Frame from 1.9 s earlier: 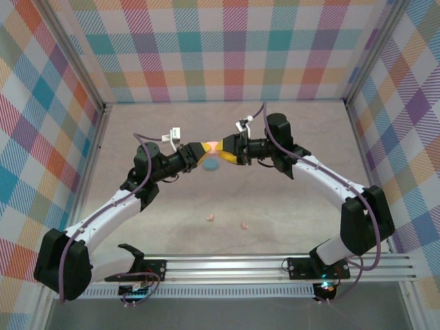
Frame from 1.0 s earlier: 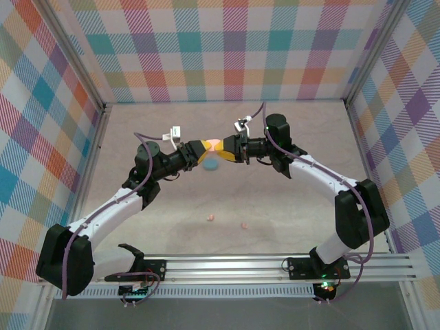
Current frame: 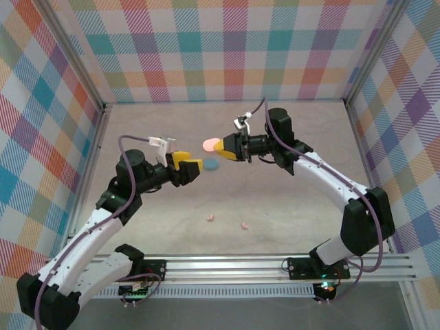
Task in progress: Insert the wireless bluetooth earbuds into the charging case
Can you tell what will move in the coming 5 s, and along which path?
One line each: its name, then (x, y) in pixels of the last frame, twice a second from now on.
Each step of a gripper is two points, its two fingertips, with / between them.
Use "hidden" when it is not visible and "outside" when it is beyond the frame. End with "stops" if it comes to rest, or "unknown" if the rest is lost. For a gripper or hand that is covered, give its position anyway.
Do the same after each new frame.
pink charging case: (212, 145) (214, 148) (217, 149) (217, 152) (217, 154) (217, 155) (216, 154) (213, 156) (212, 160) stops
robot's left gripper: (191, 156)/(202, 162) (196, 161)/(207, 176) (200, 160)/(209, 176) (204, 153)/(214, 170) (210, 148)/(218, 164) (214, 150)/(219, 164) (216, 153)/(220, 163) (213, 154)/(216, 162) (210, 161)/(213, 168) stops
robot's right gripper: (216, 149)/(218, 152) (218, 152)/(220, 154) (221, 152)/(223, 155) (221, 156)/(223, 159) (222, 158)/(223, 161) (221, 158)/(222, 161) (222, 158)/(223, 161) (220, 151)/(223, 158) (231, 150)/(237, 150) (222, 171)/(230, 158) (222, 167)/(230, 154)

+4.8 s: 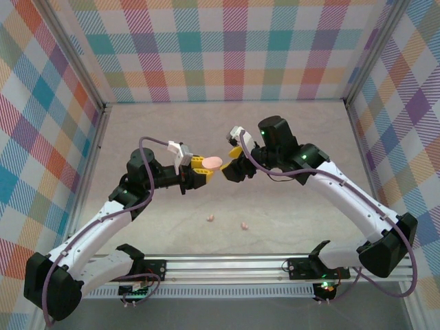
robot's right gripper: (221, 169)/(230, 156) (221, 166)/(231, 153) (224, 155)/(234, 145) (225, 169)/(232, 155) (218, 174)/(223, 157) (217, 160)/(225, 145) (215, 156)/(225, 142) (215, 161)/(227, 150) (228, 161)/(241, 154) (248, 197)/(259, 195) (251, 222)/(261, 219)

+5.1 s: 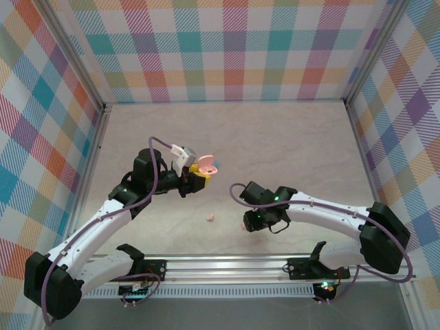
pink earbud: (244, 225) hidden hidden hidden hidden hidden hidden (214, 167) (213, 170) stops
robot's right gripper: (249, 225)/(259, 221) (245, 230)/(254, 226) (239, 227)/(247, 223) (240, 227)/(245, 224) (244, 216)/(248, 215) (245, 187)/(248, 186) (224, 178)/(227, 177) (216, 167)/(219, 166) (215, 168)/(217, 167) stops

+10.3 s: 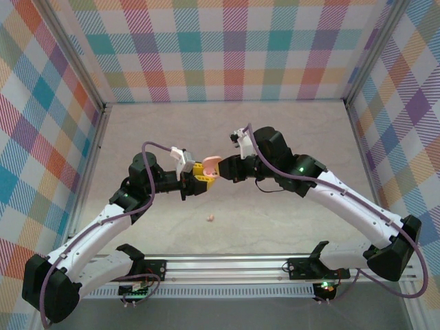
pink charging case: (212, 167) (212, 166) (210, 166) (206, 166) (202, 171) (197, 173) (194, 174) (193, 175) stops
pink earbud: (214, 173) (215, 172) (213, 172) (210, 171) (206, 175) (201, 178) (199, 178) (198, 179) stops
robot's left gripper: (212, 172)/(214, 179) (212, 170)/(215, 178) (210, 169)/(213, 177) (205, 172)/(209, 179) (200, 177)/(204, 182) (196, 180)/(201, 186) (192, 179)/(197, 185) (192, 180)/(197, 186) stops
robot's right gripper: (217, 167)/(221, 166) (219, 168)/(226, 165) (232, 162)/(240, 160) (234, 176)/(242, 175) (223, 188)/(230, 188) (221, 209)/(227, 210) (217, 217)/(222, 220) (209, 215)/(215, 217) (207, 215)/(213, 217) (208, 215)/(212, 216) (218, 205)/(221, 206)

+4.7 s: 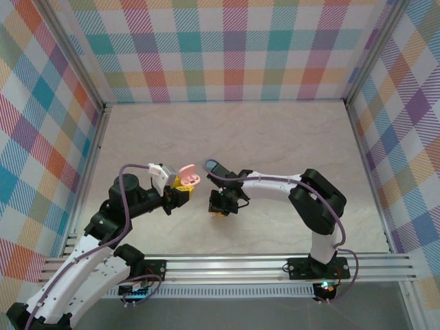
pink charging case: (189, 175) (190, 175) (196, 173) (203, 168) (209, 163) (211, 164) (212, 165) hidden hidden hidden hidden
pink earbud: (193, 179) (195, 179) (200, 177) (208, 171) (213, 166) hidden hidden hidden hidden hidden hidden
robot's left gripper: (188, 181)/(193, 187) (190, 181)/(195, 187) (194, 179)/(199, 186) (202, 172)/(206, 179) (207, 166)/(212, 172) stops
robot's right gripper: (213, 211)/(216, 212) (220, 203)/(224, 203) (228, 181)/(232, 182) (230, 167)/(234, 168) (222, 164)/(225, 165) (212, 163)/(214, 163) (209, 167)/(212, 166) (209, 166)/(212, 166) (207, 167)/(212, 166) (206, 168)/(212, 166) (210, 160)/(218, 158)

